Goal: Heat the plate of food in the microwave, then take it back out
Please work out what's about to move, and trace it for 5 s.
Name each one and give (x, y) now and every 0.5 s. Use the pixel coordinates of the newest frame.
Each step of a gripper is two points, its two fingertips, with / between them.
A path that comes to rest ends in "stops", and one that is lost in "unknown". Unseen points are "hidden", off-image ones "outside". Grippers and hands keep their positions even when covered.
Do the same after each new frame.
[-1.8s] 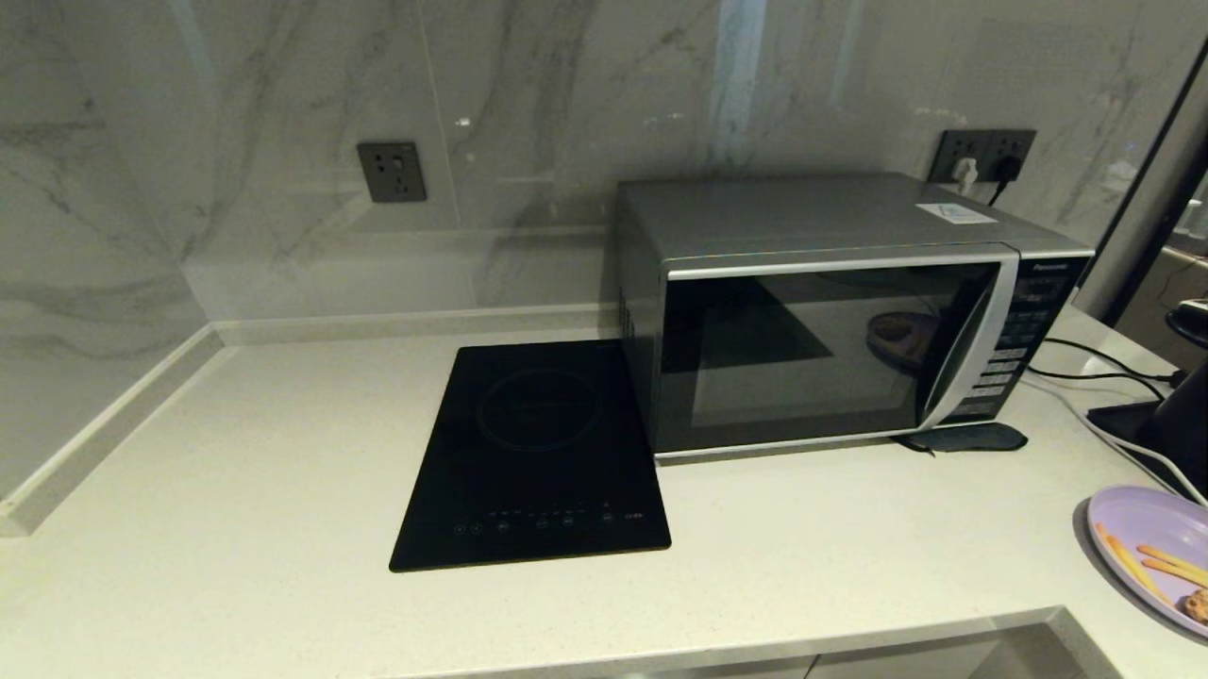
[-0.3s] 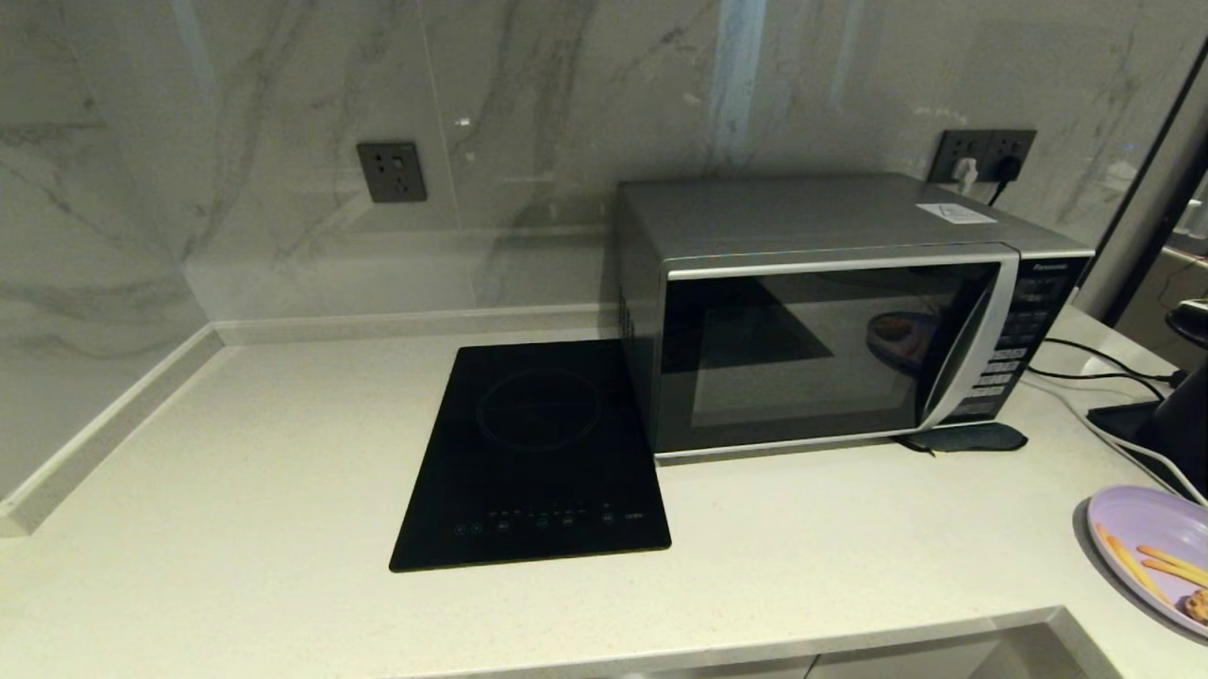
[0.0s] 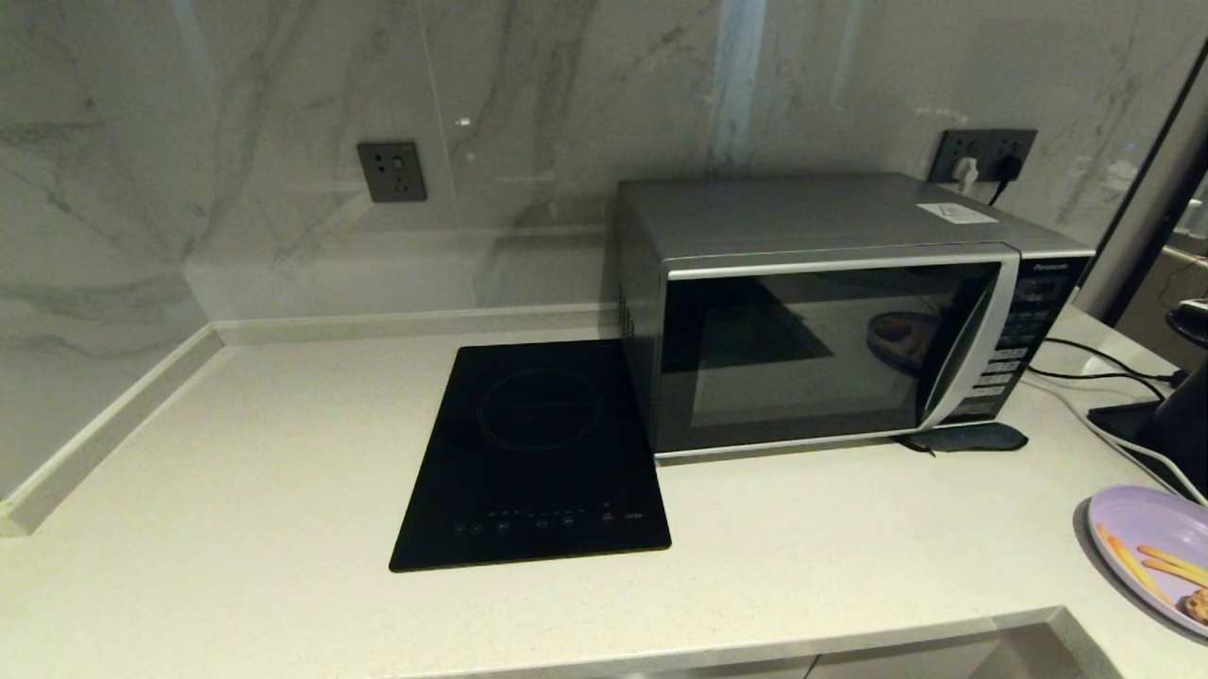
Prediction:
robot's right gripper: outside outside outside (1129, 390)/outside (1057, 398)/(1192, 395) (1045, 358)/(1180, 362) (970, 340)/(1089, 351) (964, 328)/(1075, 339) (973, 336)/(1078, 347) (966, 341)/(1066, 352) (983, 344)/(1054, 352)

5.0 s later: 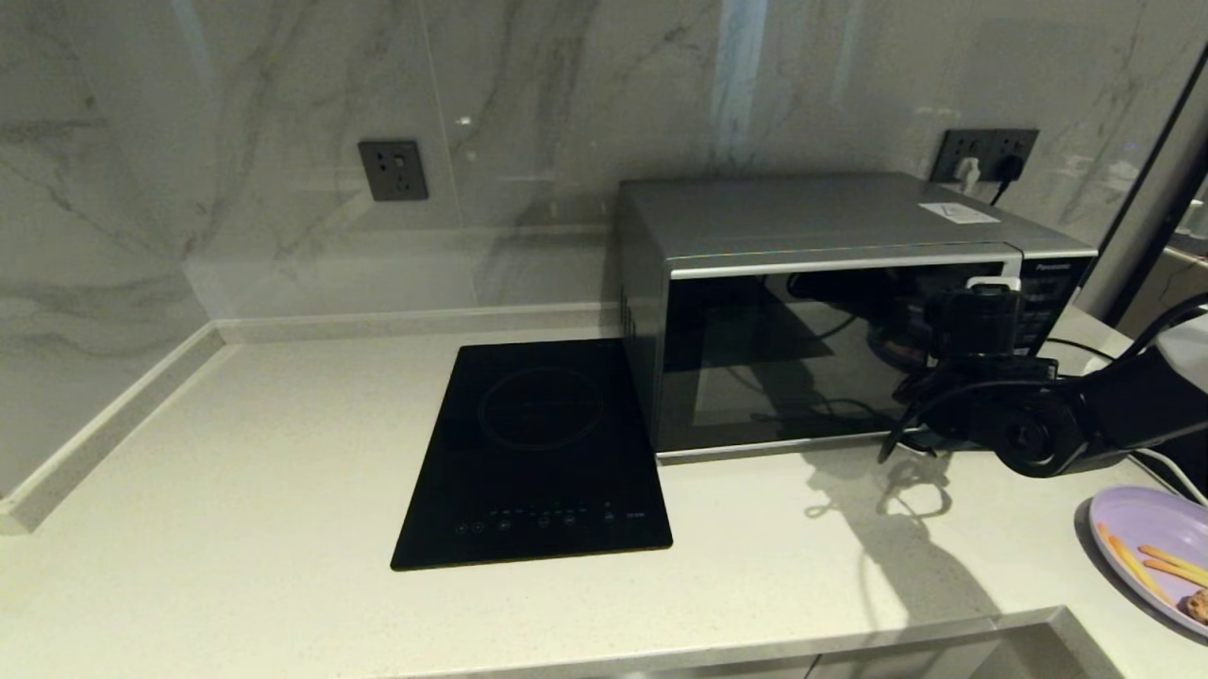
microwave door: (823, 351) (833, 353) (842, 360) (854, 364) (863, 370) stops
robot's right gripper: (983, 344)/(1054, 352) (1008, 347)/(1028, 349) (1022, 348)/(1042, 350) (1039, 356)/(1061, 358) (1030, 362)/(1109, 370) (1026, 338)/(1146, 348) (1033, 336)/(1183, 347) (1124, 214)/outside (1084, 215)/(1179, 202) (1097, 190)/(1100, 191) (1023, 200)/(1026, 200)

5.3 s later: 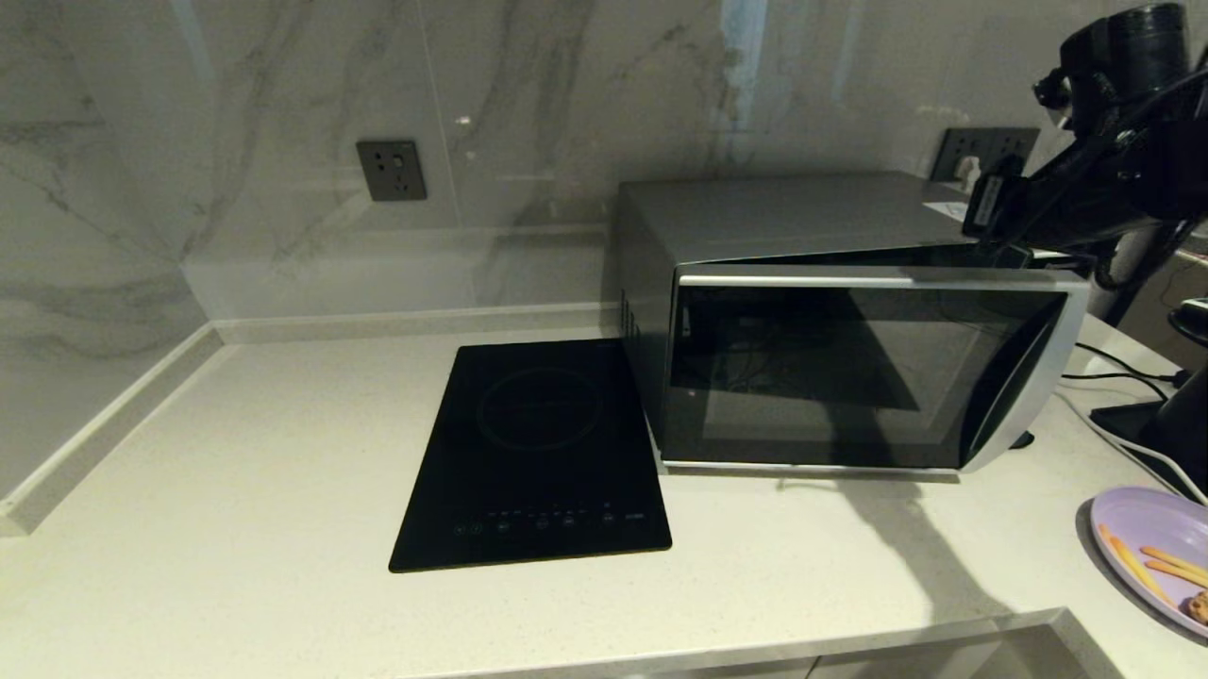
microwave door: (863, 370) (865, 371) (879, 390) (897, 430) (910, 479) (899, 519) (864, 553) (831, 569) (802, 576) (774, 584) (764, 586)
robot's right gripper: (1001, 216)/(1004, 216) (991, 240)/(993, 240) (1017, 268)/(1020, 269) (1044, 304)/(1047, 304) (1082, 336)/(1086, 337) (1122, 371)/(1126, 371) (1053, 470)/(1057, 469) (994, 515)/(998, 515) (994, 514)/(997, 514) (1003, 503)/(1007, 503) (1189, 437)/(1194, 438)

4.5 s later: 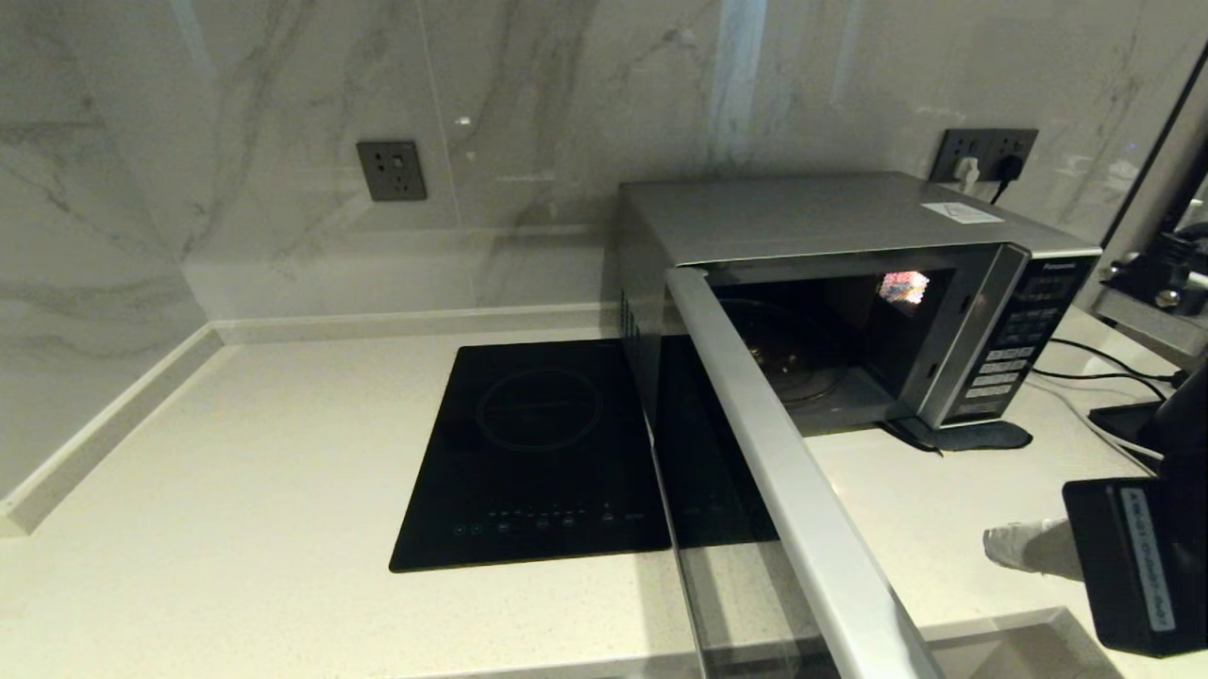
robot's right gripper: (1006, 500)/(1010, 500) outside outside outside outside outside outside outside outside outside outside

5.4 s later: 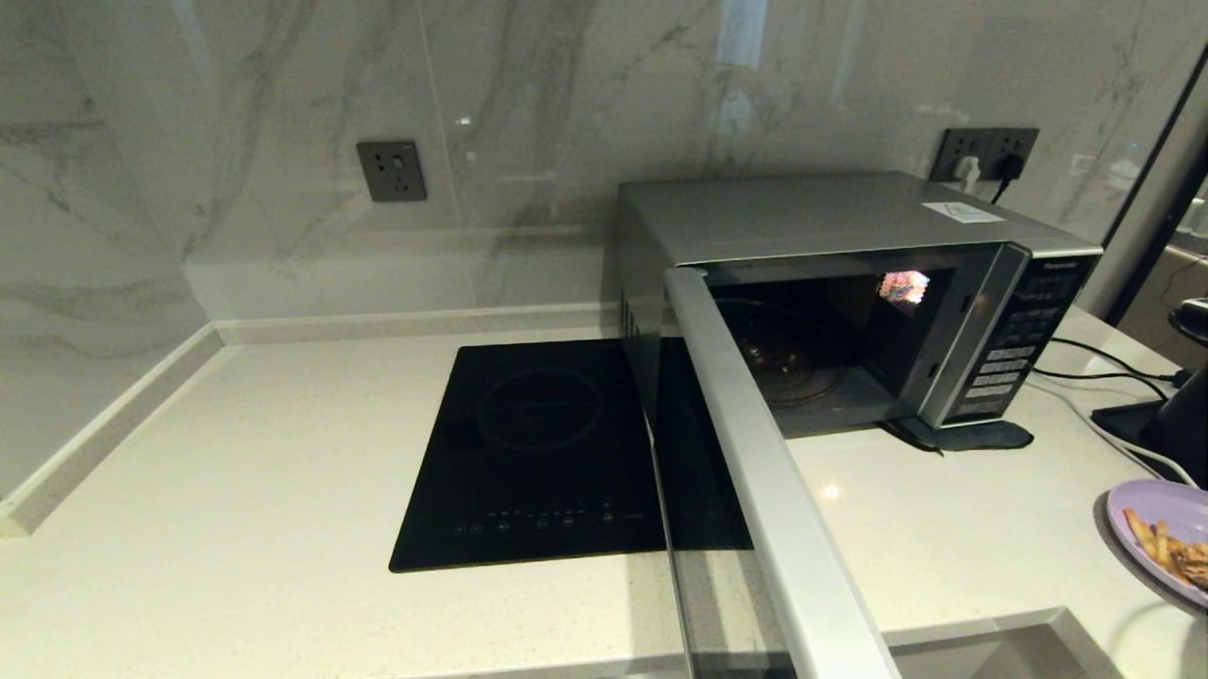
purple plate of food: (1202, 549) (1201, 536) (1185, 516) (1141, 471) (1044, 466) (946, 434) (874, 394) (817, 358) (789, 347) (776, 346) (772, 358)
robot's right gripper: outside outside outside outside (1153, 519)/(1155, 522) (1050, 480)/(1052, 482) (970, 426)/(972, 428) (897, 380)/(898, 381) (857, 369)/(858, 370) (841, 367)/(842, 368) (833, 368)/(845, 384)

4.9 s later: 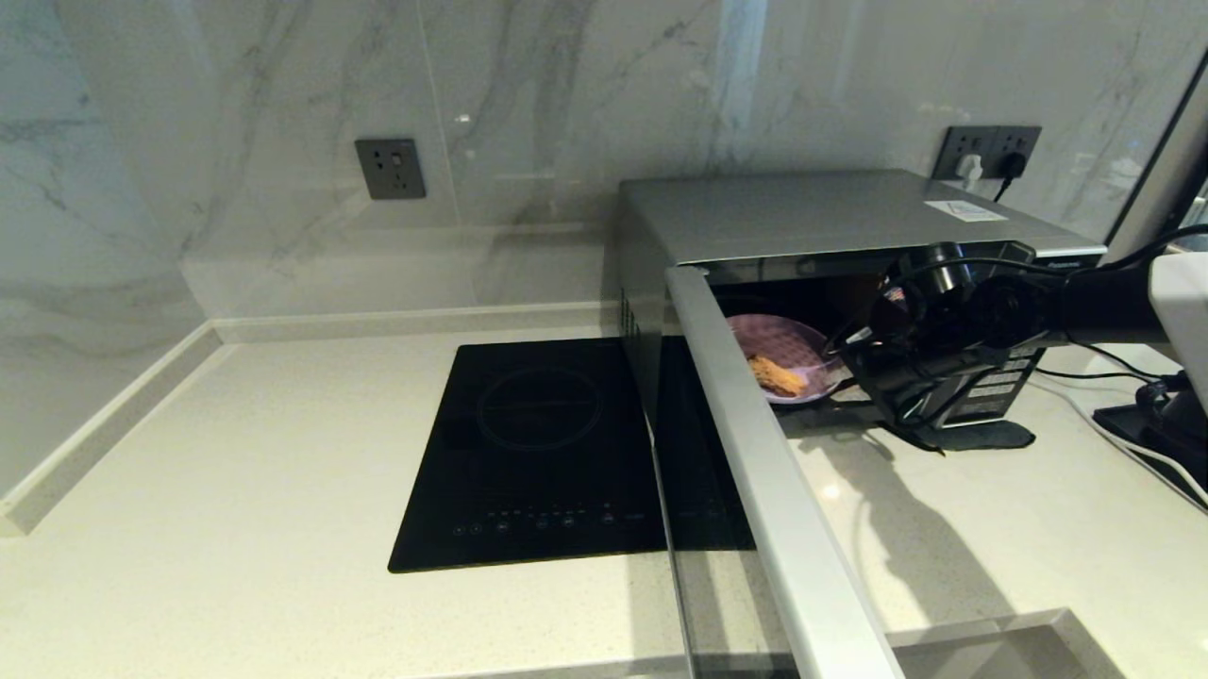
microwave door: (759, 587) (759, 587) (759, 587) (759, 587) (759, 587) (759, 587) (759, 587) (759, 587) (759, 587) (782, 581) (813, 574)
robot's right gripper: (835, 371)/(843, 380) (826, 353)/(858, 392) (881, 349)/(937, 401) (1015, 351)/(1082, 403) (1188, 294)/(1191, 297) (1162, 263)/(1163, 265) (967, 341)/(969, 342) (779, 427)/(782, 427) (703, 479)/(707, 478) (753, 419)/(757, 418) (787, 417)/(791, 417)

